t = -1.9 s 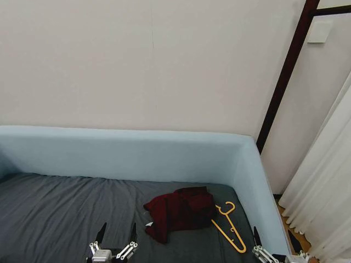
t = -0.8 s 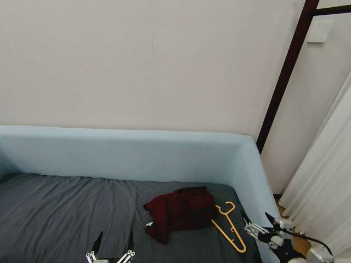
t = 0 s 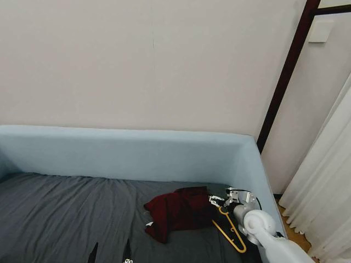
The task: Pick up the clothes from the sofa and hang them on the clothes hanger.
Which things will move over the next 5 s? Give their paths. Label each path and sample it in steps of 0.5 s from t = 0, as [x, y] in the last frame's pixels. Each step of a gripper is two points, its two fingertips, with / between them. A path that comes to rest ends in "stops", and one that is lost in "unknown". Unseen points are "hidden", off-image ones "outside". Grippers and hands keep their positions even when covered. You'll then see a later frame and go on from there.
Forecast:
dark red shirt: [180, 212] [180, 212] [182, 210] [189, 206] [195, 203] [212, 193] [213, 201] [191, 224] [184, 226] [179, 226] [178, 226]
robot's left gripper: [98, 245]/[126, 241] [97, 246]/[126, 243] [95, 246]/[124, 243] [94, 246]/[123, 242] [94, 242]/[123, 238] [96, 242]/[125, 237] [89, 244]/[119, 239] [78, 249]/[109, 242] [73, 253]/[105, 245] [76, 255]/[107, 247] [83, 248]/[113, 242]
robot's right gripper: [224, 200]/[208, 196] [222, 213]/[210, 208] [211, 213]/[207, 211] [211, 211]/[211, 210] [220, 167]/[220, 167] [249, 120]/[249, 120] [208, 147]/[208, 147] [156, 185]/[156, 185] [141, 189]/[141, 189] [133, 206]/[125, 209] [175, 201]/[158, 206]

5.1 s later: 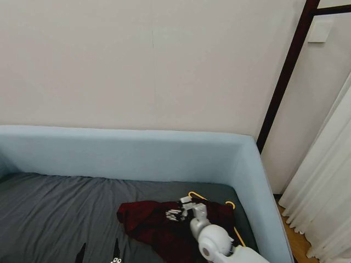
dark red shirt: [178, 226] [178, 226] [178, 226] [178, 226] [178, 226] [178, 226] [178, 226] [178, 226] [177, 225] [176, 221] [175, 204]
robot's left gripper: [85, 245]/[115, 241] [95, 234]/[122, 232] [101, 216]/[124, 218] [110, 206]/[130, 210] [130, 202]/[147, 205] [148, 209]/[163, 211] [145, 205]/[160, 207] [149, 205]/[160, 207] [154, 207]/[156, 208] [150, 199]/[150, 199] [141, 157]/[141, 157]
robot's right gripper: [184, 201]/[167, 206] [225, 211]/[208, 215] [226, 220]/[214, 222] [221, 219]/[218, 219] [219, 218]/[219, 218] [220, 217]/[220, 217] [221, 218]/[221, 218] [222, 218]/[222, 218] [221, 219]/[221, 219] [221, 212]/[221, 212] [221, 177]/[221, 177]

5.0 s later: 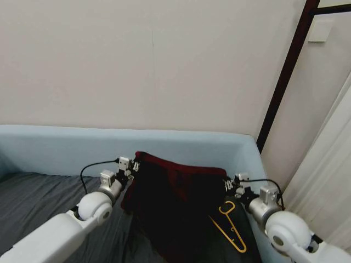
dark red shirt: [175, 204] [179, 173] [183, 162] [179, 188] [175, 215] [174, 225] [173, 229] [169, 232] stops
robot's left gripper: [141, 157]/[141, 157] [139, 112]/[139, 112] [124, 105]/[124, 105] [122, 114]/[122, 115] [140, 158]/[140, 158] [143, 174]/[143, 174] [144, 181]/[144, 181] [146, 184]/[146, 184] [147, 187]/[147, 187] [145, 189]/[145, 189] [143, 188]/[143, 188]
robot's right gripper: [221, 177]/[221, 177] [228, 117]/[228, 117] [229, 96]/[229, 96] [222, 122]/[222, 122] [209, 173]/[209, 173] [208, 184]/[208, 184] [205, 198]/[204, 198] [215, 206]/[205, 207] [237, 216]/[221, 216] [237, 219]/[221, 221] [236, 221]/[225, 221]

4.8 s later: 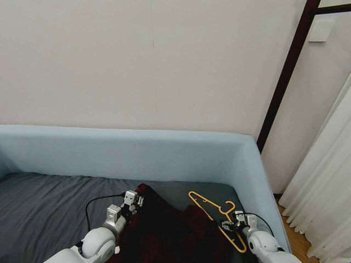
yellow clothes hanger: [219, 219] [220, 213] [221, 208] [222, 202] [222, 196] [199, 202] [191, 211] [185, 205] [189, 205] [187, 204] [184, 201]
robot's left gripper: [145, 190]/[145, 190] [143, 189]/[143, 189] [144, 190]/[144, 190] [145, 189]/[145, 189] [144, 186]/[144, 186] [138, 186]/[138, 186] [138, 189]/[138, 189] [145, 189]/[145, 189] [152, 190]/[152, 191] [160, 194]/[160, 194] [160, 188]/[160, 188]
robot's right gripper: [237, 219]/[222, 220] [234, 221]/[228, 221] [234, 220]/[233, 220] [235, 206]/[234, 206] [237, 197]/[236, 197] [222, 200]/[221, 201] [209, 211]/[209, 212] [203, 203]/[202, 204] [206, 201]/[206, 202] [206, 198]/[205, 199] [203, 200]/[202, 201]

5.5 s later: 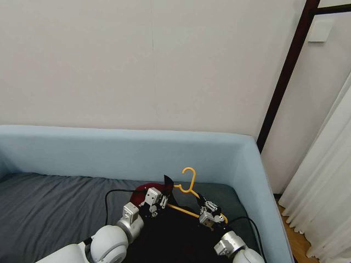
yellow clothes hanger: [181, 199] [182, 197] [185, 195] [185, 194] [181, 194] [183, 193] [185, 192] [183, 193] [182, 188] [183, 187] [184, 186]
robot's left gripper: [170, 189]/[171, 189] [173, 200]/[173, 200] [169, 203]/[174, 208] [156, 172]/[168, 188] [152, 155]/[158, 174] [164, 169]/[166, 186] [169, 177]/[169, 185] [170, 186]/[170, 188] [168, 184]/[168, 185] [168, 179]/[168, 181] [171, 180]/[171, 182]
robot's right gripper: [199, 195]/[198, 196] [201, 191]/[200, 191] [202, 190]/[201, 191] [206, 189]/[205, 190] [199, 188]/[198, 189] [201, 187]/[200, 188] [203, 187]/[202, 188] [200, 187]/[199, 187] [203, 185]/[198, 190] [219, 218]/[203, 230] [204, 238]/[186, 246]

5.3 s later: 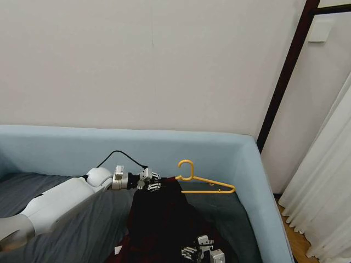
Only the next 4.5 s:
yellow clothes hanger: [185, 185] [183, 187] [183, 188] [181, 188] [179, 186] [179, 188] [180, 195] [180, 203] [176, 211] [174, 216]
robot's left gripper: [171, 182]/[172, 184] [169, 184]/[169, 186] [169, 184]/[169, 186] [168, 186]/[168, 187] [165, 185]/[165, 187] [165, 182]/[166, 184] [165, 191]/[165, 193] [164, 193]/[164, 195] [162, 201]/[161, 203] [161, 199]/[160, 201]
robot's right gripper: [201, 235]/[183, 240] [195, 232]/[181, 235] [193, 233]/[190, 233] [193, 233]/[193, 233] [203, 222]/[203, 222] [212, 215]/[212, 215] [213, 215]/[213, 215] [215, 213]/[215, 213] [216, 212]/[216, 212] [217, 206]/[217, 206]

